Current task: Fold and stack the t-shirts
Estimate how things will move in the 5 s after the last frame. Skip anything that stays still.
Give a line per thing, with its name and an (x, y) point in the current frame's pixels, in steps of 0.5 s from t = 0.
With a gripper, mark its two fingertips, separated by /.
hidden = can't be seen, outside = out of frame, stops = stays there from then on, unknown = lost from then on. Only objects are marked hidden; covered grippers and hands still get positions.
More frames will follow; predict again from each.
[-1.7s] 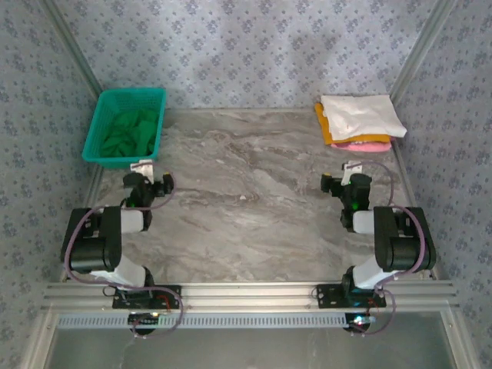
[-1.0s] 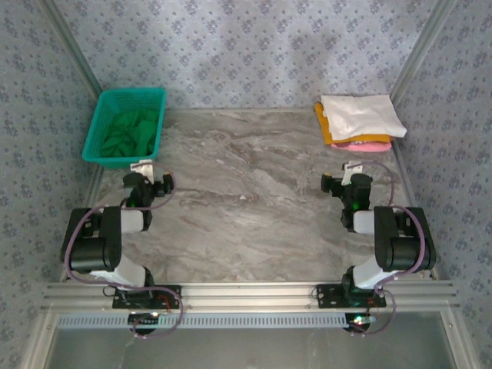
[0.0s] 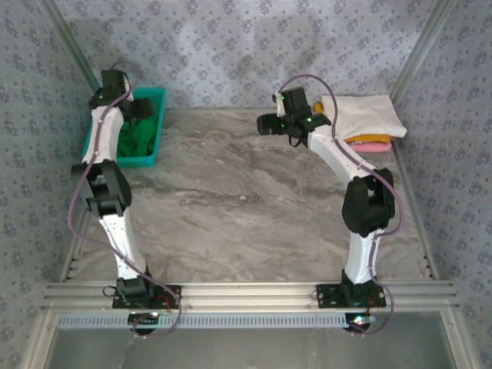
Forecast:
green t-shirt: (130, 135) (130, 135) (130, 134) (128, 129) (133, 102) (162, 119) (204, 174) (238, 218) stops
robot's left gripper: (127, 117)/(147, 111) (127, 121)/(146, 115) (135, 126)/(142, 124) (128, 110)/(128, 110) (95, 37)/(95, 37) (168, 19)/(168, 19) (193, 159)/(211, 161) (225, 191)/(247, 200) (243, 230)/(260, 242) (242, 218)/(243, 218) (248, 214)/(270, 230)
robot's right gripper: (263, 124)/(284, 121) (264, 136)/(285, 134) (267, 137)/(289, 135) (269, 134)/(292, 133) (270, 130)/(293, 129) (289, 115)/(313, 116) (306, 122)/(330, 125) (299, 174)/(319, 178) (293, 194)/(307, 199) (294, 194)/(297, 195) (296, 190)/(296, 190)

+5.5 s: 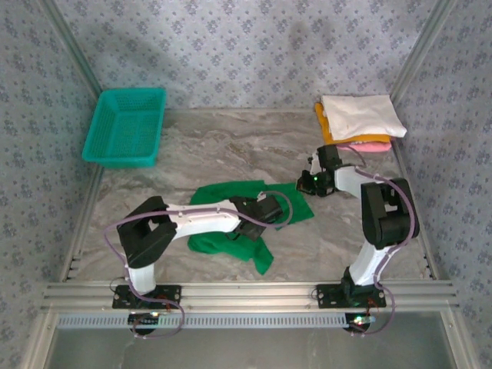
green t-shirt: (241, 218) (251, 214) (251, 214) (251, 212) (253, 210) (262, 207) (268, 202) (265, 194) (258, 177) (254, 166) (261, 178)
robot's left gripper: (248, 224)/(248, 224) (235, 203)/(245, 209) (259, 225)/(274, 243) (249, 219)/(249, 219) (248, 217)/(248, 217) (214, 192)/(214, 192) (254, 210)/(271, 231) (250, 210)/(250, 210) (216, 173)/(216, 173) (177, 168)/(195, 169) (228, 187)/(249, 201)
robot's right gripper: (298, 188)/(298, 188) (307, 180)/(307, 180) (306, 180)/(307, 180) (307, 181)/(307, 181) (308, 181)/(309, 181) (321, 177)/(322, 177) (322, 177)/(322, 177) (322, 177)/(323, 177) (333, 175)/(333, 175) (360, 142)/(361, 142) (351, 156)/(366, 167)

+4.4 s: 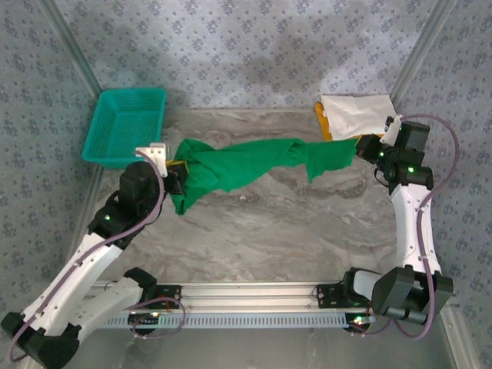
green t-shirt: (252, 164) (260, 176) (268, 188) (275, 200) (259, 190) (247, 181) (242, 172) (237, 164) (239, 165) (240, 167) (245, 170)
robot's left gripper: (177, 163)/(183, 163) (211, 186)/(235, 195) (266, 202)/(274, 224) (272, 210)/(272, 210) (259, 177)/(259, 177) (215, 68)/(226, 75) (167, 93)/(192, 99) (171, 177)/(192, 177) (167, 184)/(186, 180) (163, 200)/(178, 195) (170, 197)/(170, 197)
robot's right gripper: (360, 142)/(360, 142) (351, 156)/(364, 166) (335, 171)/(349, 182) (332, 168)/(346, 178) (312, 186)/(324, 194) (300, 189)/(313, 198) (292, 183)/(306, 190) (269, 182)/(282, 186) (272, 190)/(272, 190) (293, 189)/(294, 189) (322, 185)/(324, 186)

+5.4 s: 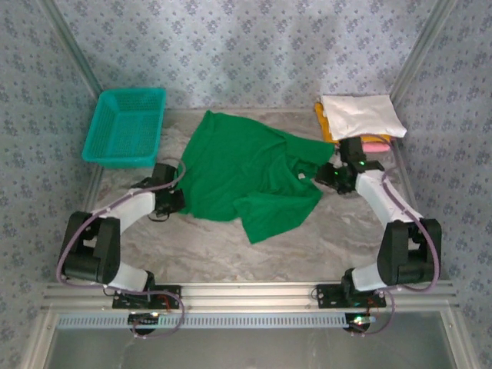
green t-shirt: (250, 173) (238, 184) (239, 184) (240, 179) (240, 179) (238, 183) stops
robot's left gripper: (176, 206)/(176, 206) (157, 211)/(157, 211) (162, 212)/(162, 212) (161, 211)/(161, 211) (156, 211)/(156, 211) (152, 210)/(152, 209) (149, 210)/(149, 210) (147, 213)/(148, 213) (145, 214)/(145, 214) (142, 215)/(142, 215) (152, 215)/(152, 214)
robot's right gripper: (320, 178)/(332, 183) (271, 176)/(283, 179) (223, 209)/(236, 205) (255, 206)/(256, 206) (284, 210)/(284, 210) (267, 192)/(277, 192) (301, 180)/(314, 185) (299, 183)/(304, 186) (306, 184)/(306, 184) (335, 162)/(337, 164) (306, 198)/(318, 208)

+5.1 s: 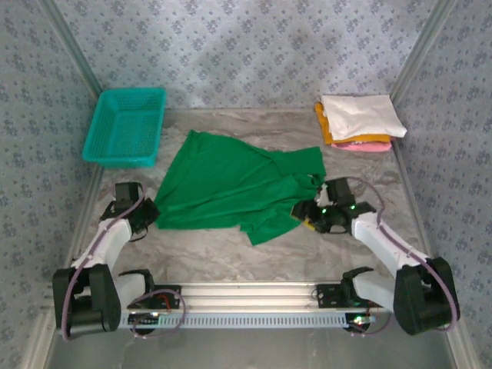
green t-shirt: (238, 187) (238, 187) (238, 188) (242, 191) (245, 195) (252, 201) stops
robot's left gripper: (152, 214)/(152, 214) (152, 212)/(152, 212) (152, 214)/(152, 214) (149, 213)/(149, 213) (148, 223)/(148, 223) (124, 221)/(140, 202) (179, 180)/(189, 176) (191, 161)/(206, 158) (183, 161)/(199, 157) (191, 172)/(205, 169) (216, 161)/(230, 161)
robot's right gripper: (294, 214)/(305, 222) (292, 221)/(303, 228) (293, 211)/(293, 211) (316, 221)/(316, 222) (333, 219)/(333, 220) (338, 212)/(351, 224) (311, 185)/(320, 190) (300, 157)/(309, 165) (303, 164)/(312, 174) (304, 163)/(305, 165) (311, 159)/(314, 162)

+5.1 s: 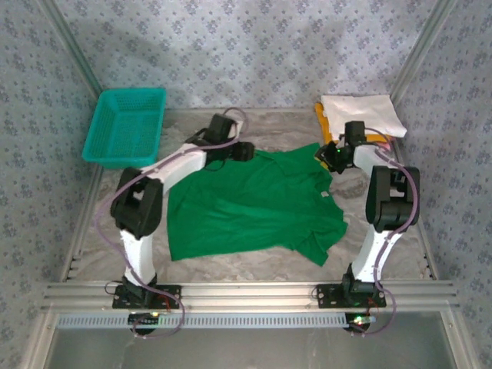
robot's left gripper: (238, 151)/(251, 152) (273, 171)/(288, 174) (287, 156)/(297, 158) (278, 167)/(291, 168) (284, 165)/(296, 165) (294, 161)/(296, 161) (290, 136)/(290, 136) (298, 145)/(298, 145) (296, 137)/(296, 137) stops
robot's right gripper: (316, 157)/(321, 163) (317, 163)/(322, 169) (318, 162)/(319, 162) (320, 159)/(322, 161) (321, 157)/(324, 160) (319, 160)/(323, 163) (323, 158)/(328, 165) (315, 139)/(319, 155) (303, 142)/(303, 158) (304, 142)/(302, 157) (306, 147)/(304, 157)

